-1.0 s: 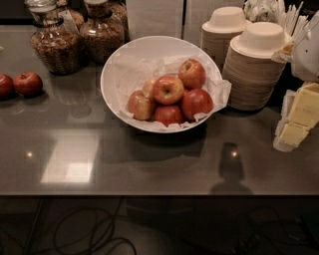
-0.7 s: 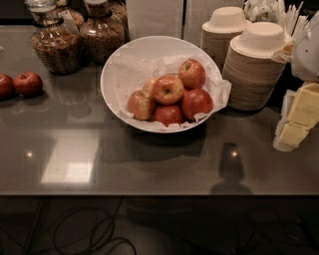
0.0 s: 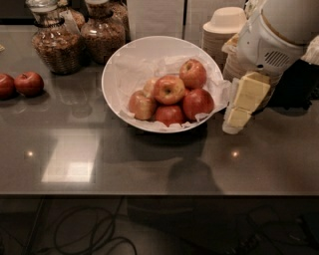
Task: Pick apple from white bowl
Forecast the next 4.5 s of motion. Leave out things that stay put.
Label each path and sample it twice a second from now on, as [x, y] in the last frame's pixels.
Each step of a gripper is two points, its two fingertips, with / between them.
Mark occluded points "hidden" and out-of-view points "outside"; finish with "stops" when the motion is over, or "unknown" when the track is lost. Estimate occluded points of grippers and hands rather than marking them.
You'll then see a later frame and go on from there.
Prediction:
red-yellow apple: [168, 90] [168, 90] [168, 90] [168, 90] [168, 90] [168, 90] [168, 90] [167, 90] [167, 90] [164, 76]
robot gripper: [230, 130]/[225, 49] [194, 119]/[183, 44] [173, 116]/[157, 44] [171, 116]/[156, 48] [170, 116]/[155, 52] [170, 114]/[158, 61] [168, 111]/[158, 67] [166, 108]/[157, 73] [164, 106]/[156, 78] [162, 93]/[153, 64]

